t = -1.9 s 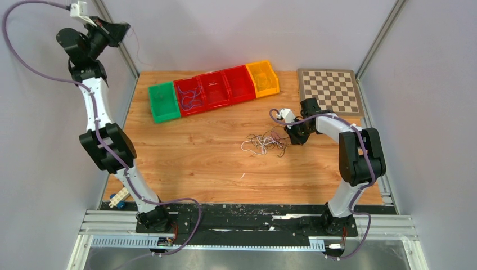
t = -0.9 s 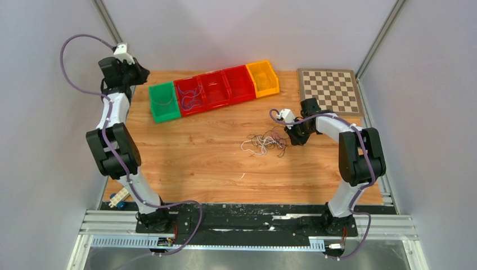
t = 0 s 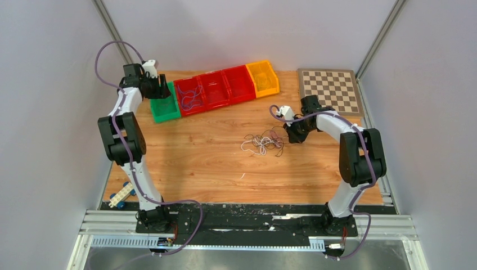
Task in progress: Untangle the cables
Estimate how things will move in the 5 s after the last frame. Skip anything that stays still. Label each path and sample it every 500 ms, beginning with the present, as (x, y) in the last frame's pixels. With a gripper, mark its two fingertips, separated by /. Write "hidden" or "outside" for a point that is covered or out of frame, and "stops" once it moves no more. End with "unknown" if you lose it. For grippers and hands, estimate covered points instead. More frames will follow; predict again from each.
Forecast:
pink cable: (274, 138) (268, 139) (271, 139) (271, 139) (271, 138) (271, 137) (271, 137) (271, 137) (270, 137) (265, 133) (252, 113)
robot's left gripper: (160, 94)/(170, 94) (175, 85)/(188, 93) (241, 132)/(247, 136) (245, 133)/(251, 135) (247, 129)/(251, 132) (263, 119)/(267, 125) (271, 120)/(271, 120) (270, 115)/(273, 119) (275, 116)/(275, 116) (259, 98)/(259, 98) (242, 69)/(242, 69)
robot's right gripper: (289, 142)/(289, 142) (279, 148)/(284, 139) (275, 137)/(279, 132) (269, 134)/(269, 133) (267, 124)/(267, 124) (266, 123)/(266, 122) (267, 118)/(268, 118) (270, 116)/(271, 116) (270, 114)/(270, 113) (260, 132)/(270, 123) (260, 134)/(263, 132)

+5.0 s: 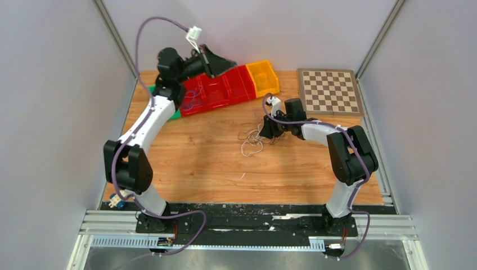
pink cable: (251, 110) (209, 74) (168, 72) (168, 85) (167, 102) stops
white cable: (253, 142) (251, 137) (254, 138) (255, 141) (256, 139) (256, 139) (256, 139) (256, 137) (254, 134) (246, 131) (238, 133)
thin black cable: (265, 136) (269, 140) (272, 143) (273, 146) (275, 145) (275, 145) (275, 144) (276, 141) (272, 138) (264, 137) (251, 140)
thin dark brown cable: (258, 136) (262, 138) (266, 140) (268, 142) (268, 140) (268, 140) (268, 140) (268, 138) (265, 135) (256, 133) (245, 137)
robot's left gripper: (237, 64)/(237, 64) outside (164, 4)/(164, 4) (164, 27)/(164, 27) (158, 60)/(158, 60) (151, 50)/(151, 50) (156, 63)/(156, 63) (166, 102)/(168, 101) (177, 85)/(188, 94) (236, 138)/(238, 151) (241, 138)/(241, 138)
robot's right gripper: (260, 134)/(263, 132) (264, 141)/(264, 140) (270, 146)/(270, 146) (271, 147)/(271, 146) (270, 141)/(270, 141) (270, 141)/(270, 141) (270, 141)/(270, 141) (269, 136)/(269, 136) (263, 128)/(264, 128) (256, 125)/(257, 125) (267, 117)/(268, 116)

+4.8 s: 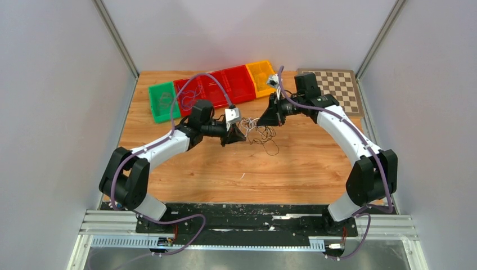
white cable: (248, 128) (217, 143) (201, 151) (214, 146) (218, 146) (214, 148) (219, 146) (224, 146) (235, 138) (231, 137) (226, 141)
thin black cable: (265, 136) (224, 148) (201, 155) (219, 144) (227, 138) (225, 139) (230, 135) (233, 131) (238, 111) (252, 79) (258, 55)
thin dark brown cable: (258, 132) (219, 146) (197, 155) (215, 146) (223, 143) (221, 147) (224, 146) (230, 149) (236, 145) (231, 144) (225, 144)
robot's left gripper: (246, 139)/(246, 139) (211, 134)/(211, 134) (206, 141)/(206, 141) (212, 125)/(212, 125) (203, 156)/(203, 156) (202, 158)/(202, 158) (193, 154)/(194, 156) (216, 111)/(223, 129) (232, 125)/(235, 129) (220, 138)/(220, 138) (206, 146)/(206, 146)
robot's right gripper: (257, 124)/(257, 123) (292, 114)/(292, 114) (277, 122)/(281, 119) (255, 137)/(259, 131) (249, 142)/(254, 137) (235, 138)/(242, 132) (251, 125)/(251, 125) (239, 108)/(239, 108) (242, 71)/(242, 70) (276, 11)/(277, 11) outside

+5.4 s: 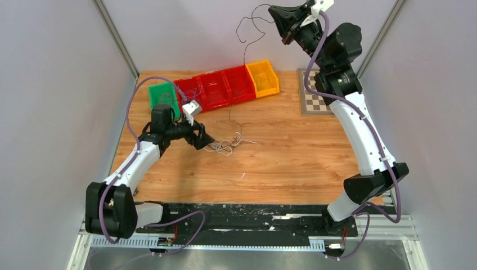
white cable: (227, 145) (227, 141) (237, 132) (236, 150) (236, 144) stops
thin black cable: (245, 52) (248, 57) (252, 82) (241, 113) (232, 100) (230, 93) (229, 88) (233, 83) (226, 69) (219, 58) (212, 50)
thin dark brown cable: (226, 144) (225, 141) (234, 134) (239, 149) (239, 146) (240, 143) (239, 140) stops
robot's left gripper: (205, 129)/(215, 140) (236, 116)/(238, 117) (245, 67)/(245, 67) (246, 90)/(246, 90) (236, 77)/(236, 77) (234, 70)/(234, 70) (226, 53)/(226, 53) (220, 34)/(220, 34) (214, 18)/(214, 18) (212, 16)/(212, 16) (211, 8)/(211, 8)
robot's right gripper: (270, 8)/(271, 8) (270, 14)/(270, 14) (266, 60)/(267, 59) (254, 90)/(254, 89) (260, 114)/(271, 104) (228, 125)/(239, 113) (227, 126)/(228, 125) (239, 143)/(243, 139) (245, 143)/(249, 139) (242, 134)/(251, 122) (248, 128)/(259, 115)

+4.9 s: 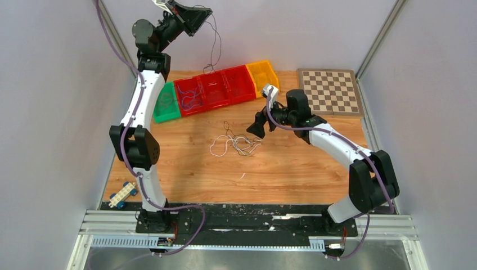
thin black cable: (212, 48) (212, 60) (212, 71) (212, 83) stops
thin dark brown cable: (238, 139) (238, 139) (238, 139) (238, 139) (238, 139) (238, 139) (238, 139) (238, 139) (238, 139) (239, 139) (240, 124)
robot's left gripper: (210, 9)/(210, 9) (215, 16)/(215, 16) (211, 32)/(211, 32) (210, 59)/(210, 59) (212, 46)/(212, 46) (218, 50)/(218, 50) (205, 66)/(213, 67) (204, 62)/(215, 76) (216, 120)/(225, 121) (228, 127)/(232, 125) (243, 104)/(243, 104)
robot's right gripper: (247, 130)/(258, 116) (254, 120)/(266, 109) (253, 120)/(266, 110) (254, 121)/(266, 110) (254, 121)/(266, 111) (254, 122)/(267, 112) (256, 122)/(268, 112) (257, 131)/(266, 121) (245, 135)/(253, 125) (246, 135)/(255, 124) (239, 121)/(248, 107)

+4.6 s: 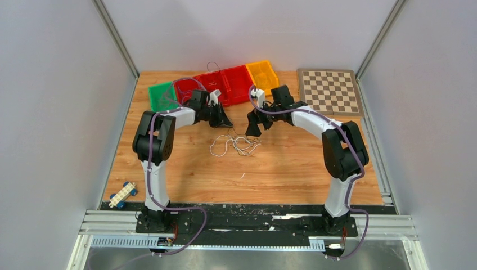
white cable: (235, 145) (239, 134) (242, 121) (237, 108) (228, 98) (234, 100) (249, 106) (255, 115) (260, 127) stops
thin dark brown cable: (239, 139) (240, 118) (240, 95) (231, 64) (227, 45) (229, 43) (230, 37) (223, 30) (207, 25) (204, 34) (211, 54)
robot's left gripper: (233, 126)/(233, 126) (243, 94)/(243, 94) (239, 71)/(239, 71) (223, 26)/(223, 26) (230, 25)/(230, 25) (231, 23)/(231, 23) (226, 4)/(226, 4) outside outside outside (209, 19)/(209, 19)
robot's right gripper: (246, 134)/(255, 123) (231, 116)/(241, 101) (230, 117)/(235, 110) (248, 141)/(249, 140) (235, 117)/(246, 101) (223, 105)/(231, 97) (242, 113)/(242, 113) (260, 137)/(260, 137) (268, 143)/(268, 143) (273, 142)/(273, 142) (270, 128)/(271, 128)

